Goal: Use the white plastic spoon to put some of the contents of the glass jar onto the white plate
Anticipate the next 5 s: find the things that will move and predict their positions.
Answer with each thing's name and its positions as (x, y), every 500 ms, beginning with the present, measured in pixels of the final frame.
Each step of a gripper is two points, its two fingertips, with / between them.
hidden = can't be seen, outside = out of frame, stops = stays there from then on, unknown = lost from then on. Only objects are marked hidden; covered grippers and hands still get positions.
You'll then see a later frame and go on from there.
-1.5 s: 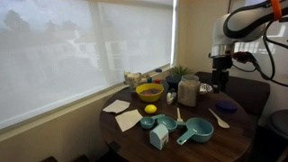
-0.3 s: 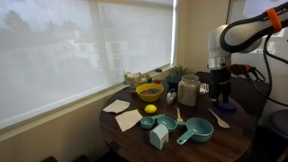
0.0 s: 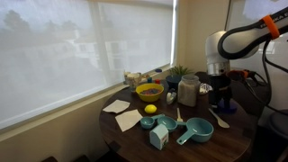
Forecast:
white plastic spoon: (220, 120) (221, 119) (222, 119) (222, 118) (222, 119) (222, 119) (223, 116) (219, 98) (218, 94) (215, 85) (210, 69)
gripper: (227, 108)/(217, 113) (226, 111)/(216, 116) (223, 114)/(218, 116) (223, 113)/(217, 116) (224, 110)/(213, 115) (221, 113)/(215, 116) (218, 112)/(216, 113) (213, 92)/(211, 93) (213, 93)/(212, 94) (211, 80)/(209, 81) (206, 65)/(204, 66)

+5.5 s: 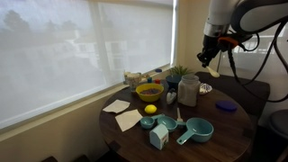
white plastic spoon: (210, 69) (201, 70) (193, 72) (187, 73) (187, 76) (187, 77) (188, 78) (189, 77) (190, 76) (191, 74) (192, 73)
gripper: (206, 65)/(204, 66) (196, 64)/(194, 65) (188, 64)/(186, 65) (184, 68)/(182, 69) (182, 70)/(180, 71) (183, 72)/(181, 73) (185, 74)/(183, 75) (187, 75)/(185, 75) (190, 74)/(188, 74) (192, 71)/(189, 71) (193, 72)/(191, 72)

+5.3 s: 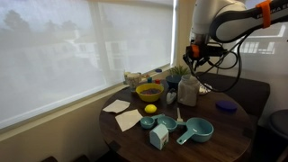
white plastic spoon: (192, 73) (192, 71) (193, 70) (195, 68) (198, 66) (203, 64) (206, 66) (206, 70) (204, 70) (202, 69) (202, 65)
gripper: (194, 70)/(192, 70) (194, 68)/(192, 68) (195, 67)/(193, 67) (196, 66)/(194, 66) (200, 62)/(198, 61) (205, 61)/(203, 61) (208, 63)/(206, 62) (209, 67)/(207, 66) (206, 66)/(204, 66) (203, 64)/(201, 64) (201, 61)/(199, 61)

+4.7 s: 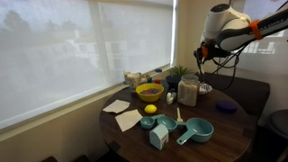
white plastic spoon: (202, 68) (201, 63) (201, 59) (201, 56) (201, 55) (200, 58) (199, 66) (203, 76) (210, 87) (212, 100) (210, 108)
gripper: (203, 63)/(201, 63) (200, 59)/(198, 59) (200, 54)/(198, 54) (200, 50)/(198, 50) (201, 48)/(199, 48) (200, 50)/(198, 50) (200, 60)/(198, 60) (201, 73)/(199, 73) (209, 83)/(206, 84) (212, 98)/(209, 99) (210, 104)/(207, 104)

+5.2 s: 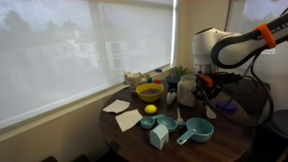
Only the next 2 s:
gripper: (207, 105)/(205, 105) (209, 107)/(204, 108) (213, 100)/(197, 102) (217, 81)/(198, 83) (216, 67)/(201, 70)

